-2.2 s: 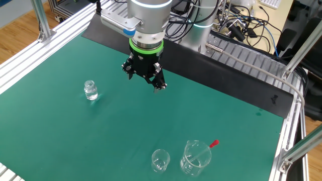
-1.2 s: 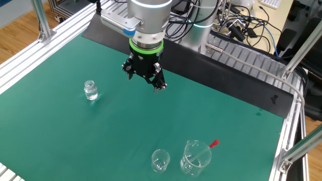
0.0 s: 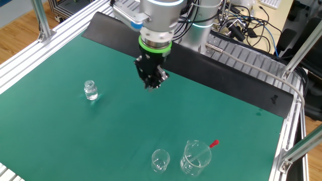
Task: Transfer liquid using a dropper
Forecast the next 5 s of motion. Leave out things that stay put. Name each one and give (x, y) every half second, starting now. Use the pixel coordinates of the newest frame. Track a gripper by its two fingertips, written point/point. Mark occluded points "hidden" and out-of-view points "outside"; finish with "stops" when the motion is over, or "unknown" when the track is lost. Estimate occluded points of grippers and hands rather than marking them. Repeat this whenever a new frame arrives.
gripper: (152, 92)/(147, 88) (162, 91)/(162, 91) (174, 90)/(174, 90) (174, 92)/(174, 92) (173, 92)/(173, 92) (173, 93)/(173, 93) (173, 92)/(173, 92) (175, 93)/(175, 93) (187, 97)/(187, 97) (205, 100)/(205, 100) (222, 102)/(222, 102)

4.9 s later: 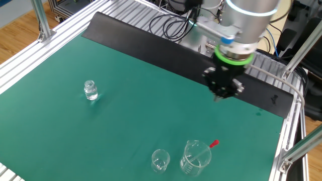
gripper: (219, 101)/(219, 101) (232, 101)/(232, 101) (231, 106)/(231, 106) (231, 103)/(231, 103) (231, 102)/(231, 102) (231, 103)/(231, 103) (232, 104)/(232, 104) (231, 104)/(231, 104) (230, 117)/(230, 117) (227, 129)/(226, 129) (229, 141)/(218, 134)

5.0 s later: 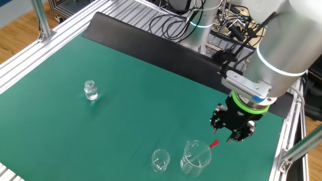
gripper: (229, 141)/(218, 134) (227, 145)/(215, 138) (223, 143)/(217, 140) (223, 144)/(218, 140) (223, 144)/(218, 140) (223, 144)/(218, 140) (221, 142)/(220, 142) (222, 144)/(217, 141) (225, 147)/(214, 140) (223, 146)/(216, 141) (222, 145)/(217, 142)

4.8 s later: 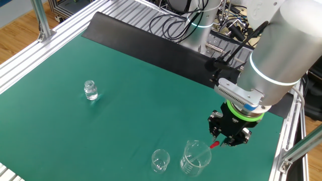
glass dropper with red bulb: (202, 153) (202, 153) (201, 150) (200, 143) (200, 134) (189, 119) (177, 112) (166, 111) (158, 115) (157, 114) (155, 113)
gripper: (222, 145)/(217, 142) (220, 144)/(219, 143) (219, 139)/(219, 139) (214, 129)/(214, 129) (211, 118)/(211, 118) (205, 107)/(204, 107) (196, 98)/(196, 98) (176, 98)/(175, 98) (167, 100)/(166, 100) stops

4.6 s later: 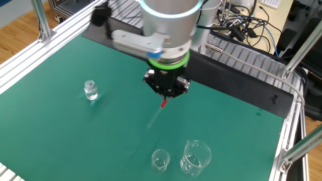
glass dropper with red bulb: (156, 114) (155, 113) (153, 111) (143, 98) (126, 84) (119, 74) (117, 74) (117, 74) (115, 73) (101, 69) (94, 65)
gripper: (167, 100)/(166, 100) (167, 99)/(167, 99) (166, 99)/(166, 99) (155, 85)/(155, 85) (136, 69)/(136, 69) (126, 58)/(126, 58) (125, 58)/(124, 58) (125, 58)/(125, 58) (123, 57)/(123, 57) (108, 53)/(108, 53) (100, 47)/(99, 46)

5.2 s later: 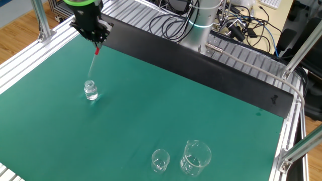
glass dropper with red bulb: (93, 64) (94, 66) (95, 67) (96, 69) (95, 72) (94, 75) (93, 76) stops
gripper: (99, 47)/(98, 46) (100, 46)/(100, 46) (102, 49)/(101, 49) (102, 53)/(102, 53) (102, 56)/(102, 56) (99, 59)/(99, 59) (99, 60)/(98, 60) (100, 60)/(97, 59) (102, 62)/(88, 58) (104, 62)/(86, 57) (99, 62)/(91, 59)

